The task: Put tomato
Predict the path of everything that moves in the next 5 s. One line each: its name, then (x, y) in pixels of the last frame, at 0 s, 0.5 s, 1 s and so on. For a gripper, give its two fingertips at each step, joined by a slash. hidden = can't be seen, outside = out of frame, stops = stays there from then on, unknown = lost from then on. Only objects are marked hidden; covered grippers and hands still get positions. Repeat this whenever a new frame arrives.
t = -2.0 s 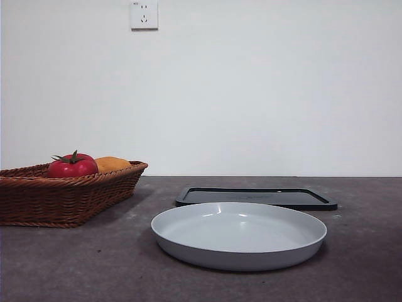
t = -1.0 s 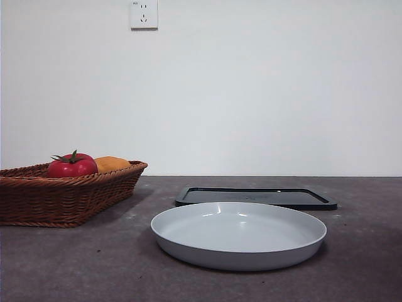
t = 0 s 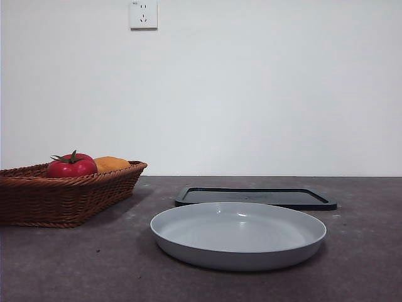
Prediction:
red tomato: (72, 175) (72, 175) (72, 175) (72, 175) (72, 175) (72, 175) (71, 170) (85, 146) (164, 135) (228, 186) (236, 206)
left gripper: outside outside (27, 13)/(35, 7) (6, 39)/(16, 35) (17, 86)/(72, 74) (50, 153)/(102, 148) (46, 178)/(98, 177) (67, 156)/(114, 160) (146, 146)/(198, 156) (207, 200)/(266, 215) (208, 208)/(267, 222)

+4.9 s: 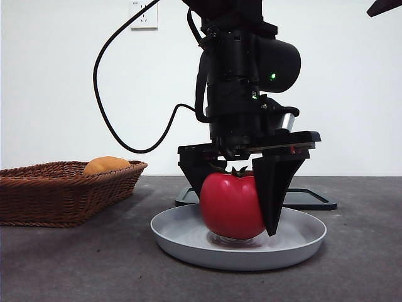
red tomato: (234, 206) (243, 207) (241, 207) (233, 206) (243, 207) (236, 208) (225, 210) (221, 208) (257, 208) (233, 204) (222, 168)
left gripper: (212, 218)/(271, 235) (192, 170)/(250, 172) (158, 101)/(215, 86) (97, 48)/(150, 16) (57, 64)/(107, 28) outside outside outside outside outside outside
right gripper: (367, 12)/(371, 16) (367, 12)/(371, 16) (367, 12)/(371, 16) (367, 12)/(371, 16) (367, 12)/(371, 16) (317, 41)/(341, 57) (218, 128)/(279, 155) (191, 196)/(258, 206) (191, 221)/(264, 220) (203, 224)/(265, 228) (196, 182)/(248, 187)

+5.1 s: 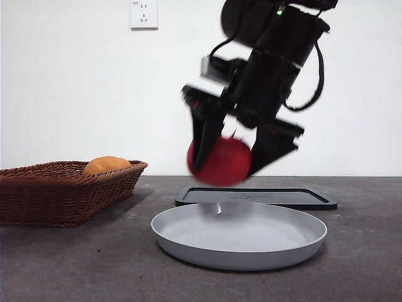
red tomato: (220, 161) (242, 157) (246, 179) (246, 178) (248, 178) (247, 178) stops
right gripper: (194, 173)/(245, 179) (225, 166)/(259, 169) (226, 184)/(264, 187) (247, 65)/(295, 73) (308, 8)/(363, 10) (341, 9)/(358, 14) (384, 8)/(386, 12) (393, 5)/(398, 9) (389, 4)/(396, 8) stops

